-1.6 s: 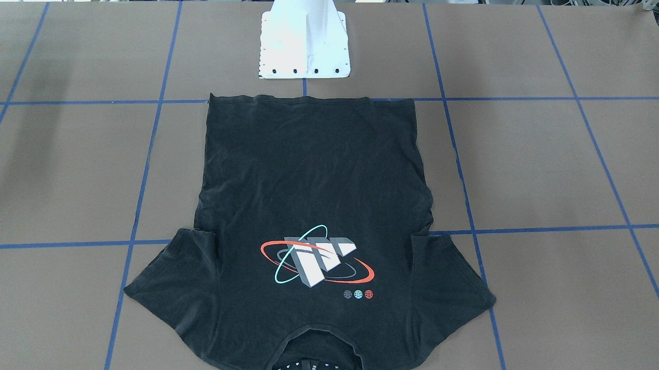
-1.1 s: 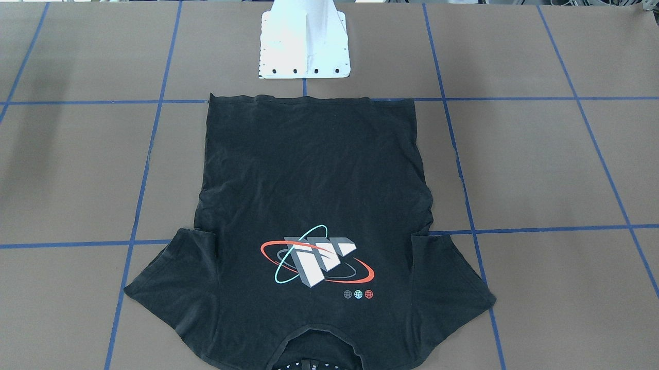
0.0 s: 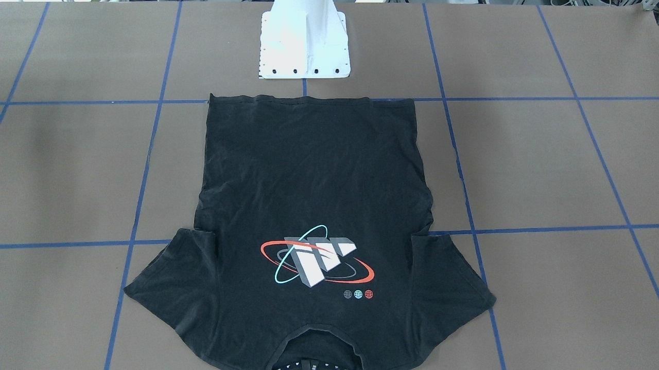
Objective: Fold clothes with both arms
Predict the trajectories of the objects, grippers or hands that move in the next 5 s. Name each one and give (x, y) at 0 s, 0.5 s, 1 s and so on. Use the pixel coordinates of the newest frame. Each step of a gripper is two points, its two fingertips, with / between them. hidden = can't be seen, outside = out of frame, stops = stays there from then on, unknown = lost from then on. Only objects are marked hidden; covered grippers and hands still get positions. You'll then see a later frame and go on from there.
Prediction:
robot's left gripper: outside outside (643, 204)/(598, 187) (625, 209)/(581, 191) (621, 209)/(578, 191) stops
robot's right gripper: outside (3, 204)/outside (67, 259)/(17, 274) (133, 293)/(91, 303) (153, 295)/(115, 304) (150, 294)/(116, 302) (147, 291)/(119, 298) (141, 292)/(128, 296) (136, 293)/(134, 293) (154, 294)/(154, 294) (219, 294)/(219, 294)

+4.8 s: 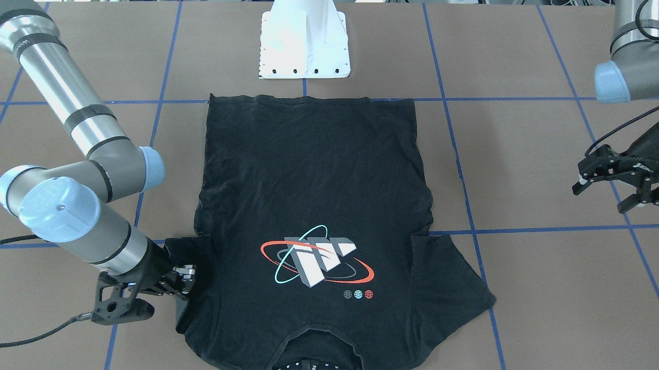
robot's left gripper: (617, 210)/(575, 193) (616, 210)/(574, 193) (616, 210)/(574, 193) (613, 215)/(571, 198) (599, 252)/(557, 241) (557, 284)/(516, 279) (528, 299)/(489, 297) (515, 303)/(480, 303) (503, 304)/(476, 303) (495, 305)/(483, 305) (487, 306)/(486, 306)
robot's right gripper: (189, 296)/(189, 296) (249, 295)/(248, 295) (265, 298)/(265, 298) (288, 297)/(265, 297) (292, 293)/(247, 293) (231, 289)/(183, 296) (157, 277)/(110, 288) stops

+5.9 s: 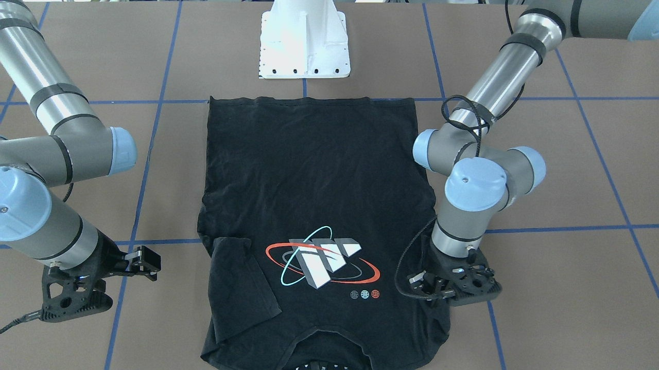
robot's left gripper: (434, 304)/(433, 304) (379, 293)/(378, 294) (370, 294)/(365, 295) (383, 265)/(350, 266) (427, 200)/(391, 195) (435, 148)/(403, 142) (425, 117)/(396, 112) (420, 104)/(393, 99) (413, 103)/(395, 100) (411, 104)/(398, 102) (410, 104)/(401, 103)
robot's right gripper: (154, 277)/(107, 288) (153, 276)/(106, 287) (153, 276)/(106, 287) (174, 265)/(128, 274) (206, 202)/(166, 208) (209, 131)/(173, 136) (208, 104)/(173, 107) stops

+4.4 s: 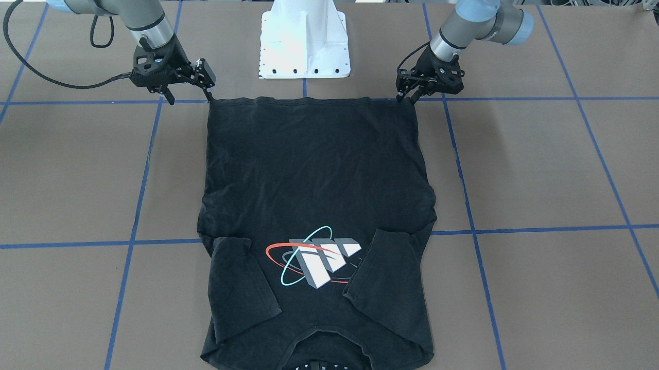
robot's right gripper: (210, 100)/(175, 104) (210, 100)/(175, 104) (210, 99)/(176, 103) (217, 97)/(183, 100) (226, 96)/(195, 97) (225, 99)/(200, 100) (218, 101)/(208, 101) (217, 101)/(207, 101) (216, 101)/(209, 101) stops

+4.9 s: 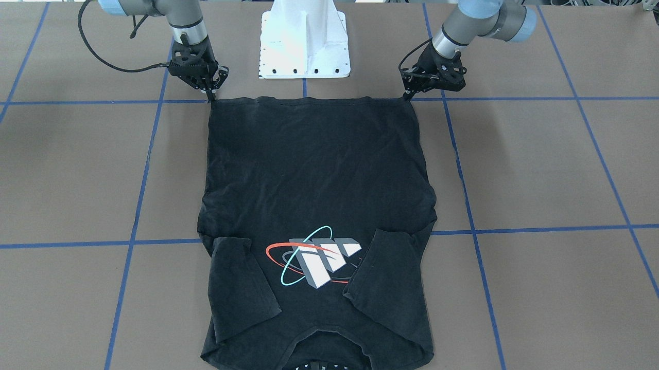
black printed T-shirt: (317, 235) (319, 214) (320, 192) (320, 189) (321, 200) (323, 219) (325, 230) (326, 238) (328, 242) stops
robot's left gripper: (405, 100)/(405, 100) (401, 88)/(401, 88) (395, 42)/(395, 42) (398, 32)/(398, 31) (404, 87)/(403, 87) (434, 132)/(434, 132) (447, 155)/(446, 155) (460, 203)/(459, 203) (460, 256)/(459, 256) (466, 275)/(465, 275) (466, 276)/(466, 276)
robot's right gripper: (213, 101)/(213, 101) (215, 91)/(215, 91) (207, 57)/(206, 57) (209, 39)/(208, 39) (216, 84)/(215, 84) (206, 127)/(205, 127) (201, 151)/(200, 151) (201, 190)/(201, 190) (208, 242)/(207, 241) (205, 266)/(204, 266) (196, 273)/(196, 272)

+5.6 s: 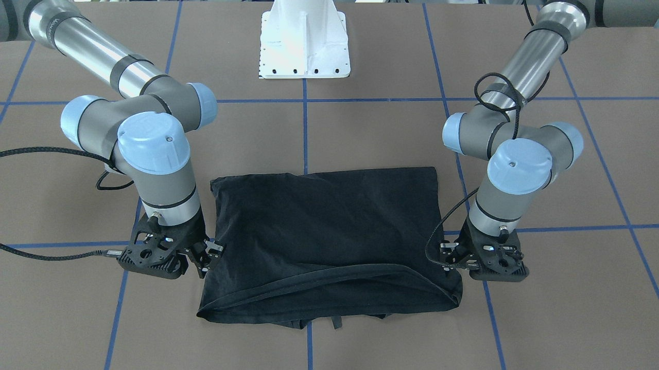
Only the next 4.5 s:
black printed T-shirt: (329, 247) (329, 247) (329, 247) (329, 247) (329, 247) (329, 247) (335, 244) (345, 240) (370, 250) (398, 263)
robot's left gripper: (475, 276)/(450, 274) (489, 242)/(449, 235) (480, 210)/(445, 199) (446, 186)/(416, 176) (433, 178)/(407, 170) (428, 171)/(419, 168) (425, 168)/(424, 168) (444, 167)/(443, 166) (500, 206)/(498, 205) (536, 289)/(534, 288)
robot's right gripper: (202, 274)/(187, 271) (211, 261)/(167, 257) (212, 246)/(168, 244) (216, 242)/(172, 240) (217, 239)/(173, 237) (217, 238)/(174, 236) (218, 237)/(174, 236) (226, 231)/(183, 231) (234, 226)/(191, 226) (240, 223)/(197, 224)

